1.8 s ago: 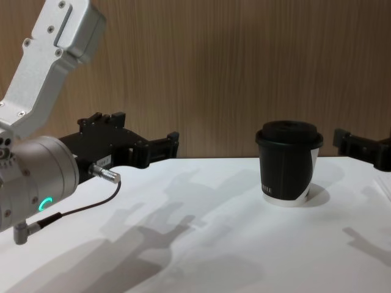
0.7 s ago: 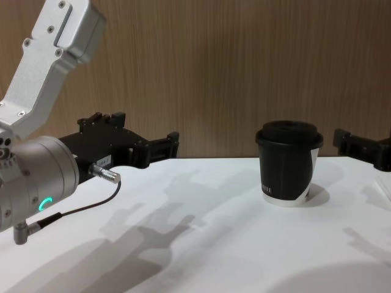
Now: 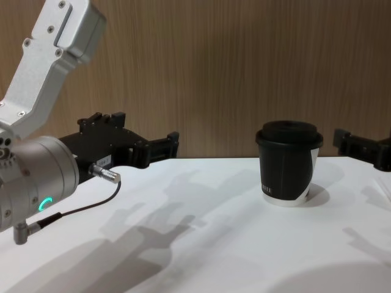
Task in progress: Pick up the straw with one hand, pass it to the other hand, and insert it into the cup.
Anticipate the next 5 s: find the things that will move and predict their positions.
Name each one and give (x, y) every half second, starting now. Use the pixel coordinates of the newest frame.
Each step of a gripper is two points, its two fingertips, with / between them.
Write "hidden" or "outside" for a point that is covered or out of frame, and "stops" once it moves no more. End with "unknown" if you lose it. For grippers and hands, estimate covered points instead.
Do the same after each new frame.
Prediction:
right gripper: (338, 138)/(390, 125) (340, 142)/(390, 129) (352, 155)/(390, 143) (366, 166)/(390, 154) (378, 179)/(390, 167) (389, 195)/(390, 183) (387, 206)/(390, 193) (389, 212)/(390, 200) (386, 219)/(390, 206) (384, 223)/(390, 211) (381, 226)/(390, 214)

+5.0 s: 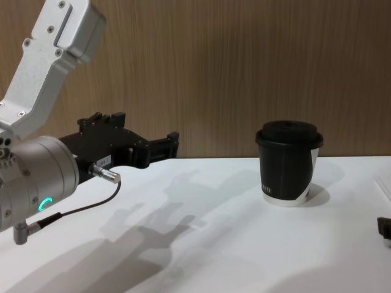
white straw: (386, 189) (386, 189) (385, 201) (384, 200) (383, 166) (375, 112) (351, 65) (318, 42) (303, 35) (293, 32) (292, 32)
left gripper: (175, 140)/(121, 120) (175, 140)/(121, 120) (175, 140)/(121, 120) (175, 140)/(121, 120) (175, 140)/(121, 120) (175, 140)/(121, 120) (175, 140)/(121, 120) (175, 140)/(121, 120) (180, 130)/(126, 111) (186, 117)/(131, 100) (191, 73)/(136, 72)
right gripper: (381, 226)/(390, 214) (388, 224)/(390, 216) outside outside outside outside (377, 71)/(378, 67) (357, 57)/(358, 52) (346, 51)/(347, 46) (338, 47)/(338, 42) (337, 46)/(338, 42)

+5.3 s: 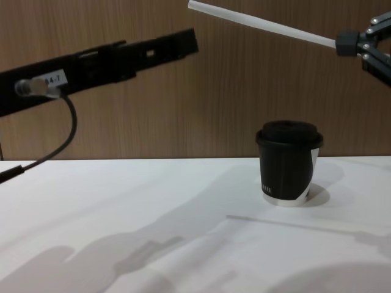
white straw: (291, 32) (291, 32) (291, 32) (291, 32) (291, 32) (296, 30) (304, 26) (309, 23) (321, 23) (330, 20) (328, 16)
left gripper: (192, 41)/(141, 55) (205, 1)/(159, 40) (237, 0)/(203, 47) (267, 0)/(245, 47) (281, 0)/(269, 35) (278, 0)/(276, 21) (279, 0)/(283, 8) (281, 0)/(284, 4) (282, 0)/(285, 3) (286, 0)/(289, 0) outside
right gripper: (337, 46)/(337, 42) (337, 46)/(337, 42) (337, 46)/(337, 42) (337, 46)/(337, 42) (337, 46)/(337, 42) (337, 46)/(337, 41) (336, 46)/(338, 40) (334, 47)/(340, 37) (326, 62)/(336, 24) (322, 78)/(342, 9) (322, 80)/(343, 8)

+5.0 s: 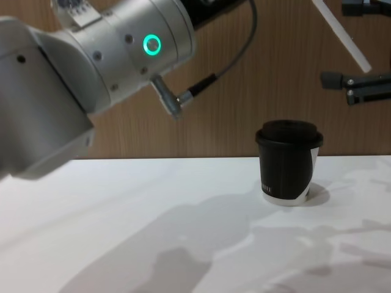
white straw: (328, 16) (304, 7) (296, 10) (288, 13) (288, 23) (292, 34) (293, 40) (295, 46) (294, 51) (292, 54) (293, 54)
left gripper: outside outside outside outside outside (300, 3)/(292, 3) (303, 11)/(294, 11) (305, 18)/(296, 18) (305, 24)/(295, 24) stops

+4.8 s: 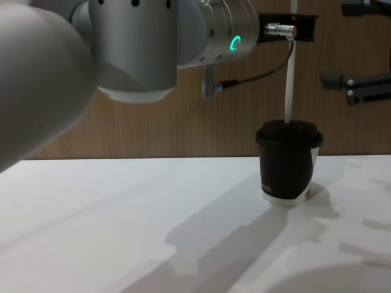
white straw: (291, 56) (296, 53) (296, 56) (296, 61) (300, 74) (302, 83) stops
left gripper: (302, 27)/(293, 27) (307, 24)/(297, 24) (307, 28)/(297, 28) (306, 34)/(296, 34) (317, 37)/(287, 37) (330, 42)/(262, 42) (316, 49)/(245, 46) (295, 47)/(232, 40) (281, 31)/(217, 23) (269, 14)/(205, 6) (265, 13)/(201, 4)
right gripper: (322, 80)/(343, 8) (322, 80)/(343, 8) (322, 80)/(343, 8) (322, 80)/(343, 8) (322, 80)/(343, 8) (322, 74)/(344, 3) (323, 32)/(352, 0) outside outside outside outside

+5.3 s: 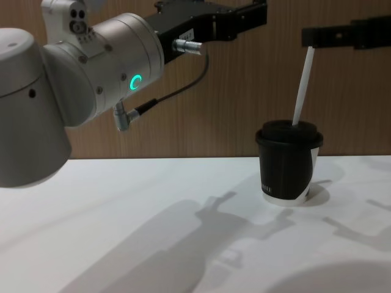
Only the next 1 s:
right gripper: (304, 37)/(353, 29) (301, 46)/(349, 38) (299, 49)/(348, 40)

